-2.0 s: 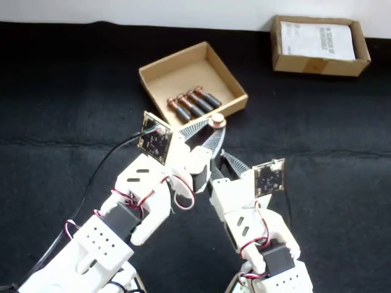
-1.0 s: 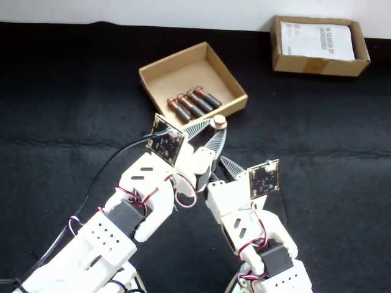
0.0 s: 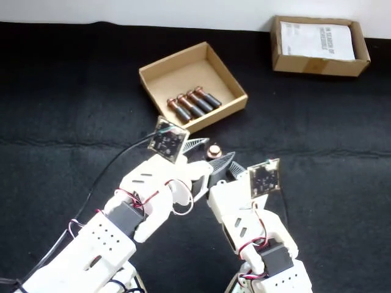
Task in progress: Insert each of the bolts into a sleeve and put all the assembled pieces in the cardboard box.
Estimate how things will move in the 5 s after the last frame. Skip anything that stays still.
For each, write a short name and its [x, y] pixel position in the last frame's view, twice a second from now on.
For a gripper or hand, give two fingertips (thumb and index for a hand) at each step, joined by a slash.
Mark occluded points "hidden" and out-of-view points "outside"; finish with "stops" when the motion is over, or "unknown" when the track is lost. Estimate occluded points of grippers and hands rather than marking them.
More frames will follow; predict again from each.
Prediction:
copper bolt: [214, 157] [219, 156] [225, 157] [226, 152] [220, 131] [214, 111] [207, 96] hidden hidden hidden hidden
black sleeve: [214, 164] [219, 162] [225, 163] [227, 165] hidden hidden hidden hidden hidden hidden hidden
left gripper: [209, 140]/[235, 153] [201, 139]/[223, 151] [164, 136]/[176, 142] [129, 139]/[133, 141] [124, 152]/[128, 154] [119, 165]/[122, 166] [117, 171]/[120, 172] [116, 171]/[120, 173] [113, 171]/[117, 172] stops
right gripper: [208, 161]/[222, 156] [211, 159]/[226, 154] [215, 158]/[231, 155] [217, 151]/[231, 149] [213, 133]/[226, 131] [209, 115]/[221, 112] [199, 101]/[211, 97] [186, 100]/[198, 96] [180, 101]/[193, 96] [178, 100]/[193, 95] [196, 90]/[210, 85]

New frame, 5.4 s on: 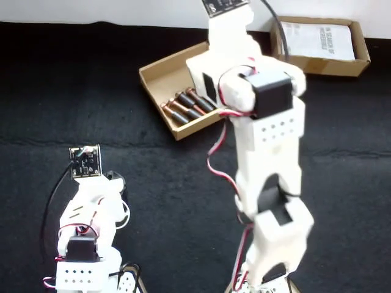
left gripper: [110, 171]/[114, 172] [110, 171]/[114, 172] [110, 173]/[114, 175] [109, 183]/[112, 184] [108, 193]/[111, 194] [106, 203]/[110, 204] [106, 209]/[110, 210] stops
right gripper: [211, 82]/[224, 78] [239, 136]/[252, 131] [264, 180]/[273, 178] [265, 197]/[272, 196] [265, 214]/[270, 214] [265, 220]/[270, 220] stops

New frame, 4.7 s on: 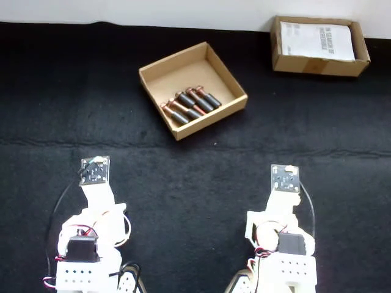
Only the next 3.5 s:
assembled bolt and sleeve: [175, 114] [175, 114] hidden [200, 94] [207, 133] [213, 69] [187, 94] [188, 95]
assembled bolt and sleeve: [200, 100] hidden hidden [222, 106] [232, 136] [232, 83] hidden hidden
assembled bolt and sleeve: [208, 98] hidden hidden [234, 98] [236, 145] hidden hidden hidden
human hand: outside [177, 123]/[174, 88] [181, 100]/[177, 82] [191, 104]/[187, 92] [201, 143]/[190, 133] [202, 85]/[195, 73] [189, 100]/[174, 86] [186, 103]/[172, 85]

